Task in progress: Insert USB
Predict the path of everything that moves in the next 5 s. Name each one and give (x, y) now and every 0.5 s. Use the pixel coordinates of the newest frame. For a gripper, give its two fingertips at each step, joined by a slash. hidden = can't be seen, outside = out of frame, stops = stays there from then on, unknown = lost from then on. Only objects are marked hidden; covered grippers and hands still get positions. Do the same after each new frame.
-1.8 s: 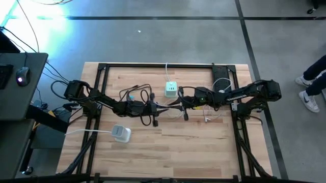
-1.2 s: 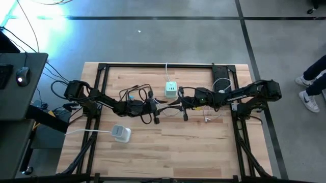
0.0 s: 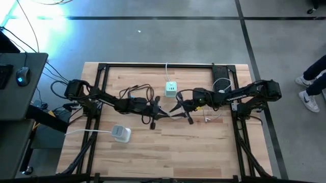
robot's left gripper: (170, 116)/(170, 116) (168, 127)/(168, 127) (167, 129)/(167, 129) (168, 123)/(168, 123) (167, 125)/(167, 125) stops
robot's right gripper: (171, 116)/(169, 113) (173, 125)/(170, 120) (170, 129)/(166, 124) (169, 129)/(165, 124) (169, 129)/(166, 125) (168, 126)/(165, 123) stops

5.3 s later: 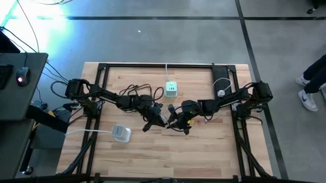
robot's left gripper: (165, 126)/(165, 126) (165, 126)/(165, 126) (165, 122)/(164, 123) (166, 118)/(166, 119) (166, 106)/(166, 108) (168, 104)/(168, 107) (169, 114)/(169, 114) (167, 124)/(167, 124) (167, 125)/(167, 125) (165, 127)/(165, 127) (161, 127)/(161, 127)
robot's right gripper: (166, 128)/(165, 126) (166, 127)/(165, 126) (166, 125)/(166, 125) (165, 116)/(165, 116) (166, 108)/(166, 108) (166, 107)/(166, 107) (167, 114)/(167, 113) (169, 123)/(167, 120) (168, 126)/(165, 123) (166, 127)/(164, 124) (164, 128)/(162, 125)

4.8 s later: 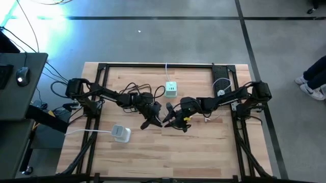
white USB cable: (176, 114) (176, 115) (176, 115) (176, 115) (176, 116) (176, 116) (176, 116) (176, 116) (178, 116) (182, 114) (187, 108)
robot's left gripper: (162, 126)/(162, 126) (161, 128)/(161, 128) (161, 127)/(161, 127) (160, 128)/(160, 128) (159, 128)/(159, 128) (159, 128)/(159, 128) (159, 128)/(159, 128) (159, 128)/(159, 128) (159, 128)/(159, 128) (157, 122)/(157, 123) (158, 113)/(158, 115)
robot's right gripper: (164, 127)/(162, 124) (164, 130)/(160, 126) (161, 129)/(158, 126) (161, 127)/(158, 124) (162, 127)/(159, 124) (161, 128)/(158, 125) (161, 129)/(158, 126) (161, 128)/(158, 125) (160, 127)/(160, 126) (167, 119)/(167, 119) (179, 98)/(179, 98)

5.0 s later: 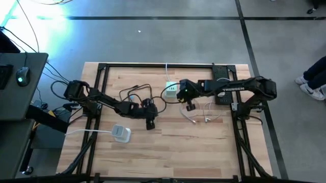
white USB cable: (187, 108) (187, 112) (187, 114) (187, 114) (187, 114) (187, 114) (186, 114) (184, 113) (182, 112) stops
robot's left gripper: (158, 113)/(158, 115) (167, 116)/(167, 118) (172, 115)/(173, 120) (173, 120)/(173, 125) (174, 118)/(174, 122) (174, 123)/(174, 123) (173, 116)/(173, 116) (168, 107)/(168, 107) (163, 103)/(163, 103) stops
robot's right gripper: (179, 98)/(179, 98) (174, 112)/(174, 112) (174, 120)/(174, 120) (174, 119)/(174, 119) (175, 121)/(175, 121) (175, 121)/(175, 121) (175, 117)/(173, 114) (173, 113)/(173, 107) (164, 108)/(166, 102) (163, 106)/(163, 103) (163, 105)/(163, 103)

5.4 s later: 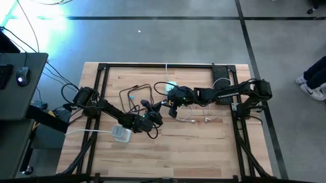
white USB cable: (181, 111) (181, 111) (180, 111) (180, 111) (180, 111) (181, 110) (184, 109) (185, 106) stops
robot's left gripper: (162, 102)/(162, 102) (162, 102)/(162, 102) (159, 101)/(159, 101) (159, 101)/(159, 101) (159, 101)/(159, 101) (159, 102)/(159, 102) (159, 105)/(159, 105) (155, 109)/(155, 109) stops
robot's right gripper: (162, 105)/(163, 103) (161, 104)/(162, 102) (161, 103)/(162, 100) (159, 103)/(162, 98) (160, 101)/(161, 99) (163, 101)/(163, 101) (177, 98)/(177, 98) (174, 88)/(174, 88) (173, 89)/(173, 89) (175, 88)/(175, 88) (173, 91)/(173, 91)

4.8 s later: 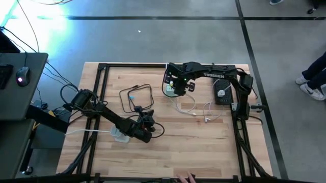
white USB cable: (184, 104) (183, 106) (181, 116) (178, 116) stops
robot's left gripper: (153, 110)/(153, 110) (152, 108)/(152, 108) (165, 127)/(165, 129) (167, 126)/(167, 131) (168, 126)/(168, 128) (168, 123)/(168, 123) (167, 121)/(167, 121) (165, 118)/(165, 118) stops
robot's right gripper: (175, 89)/(175, 89) (172, 104)/(172, 104) (172, 129)/(172, 129) (167, 129)/(167, 129) (168, 129)/(168, 129) (167, 131)/(166, 130) (168, 127)/(166, 122) (174, 129)/(175, 125) (167, 126)/(169, 122) (165, 123)/(168, 116) (165, 123)/(167, 118)

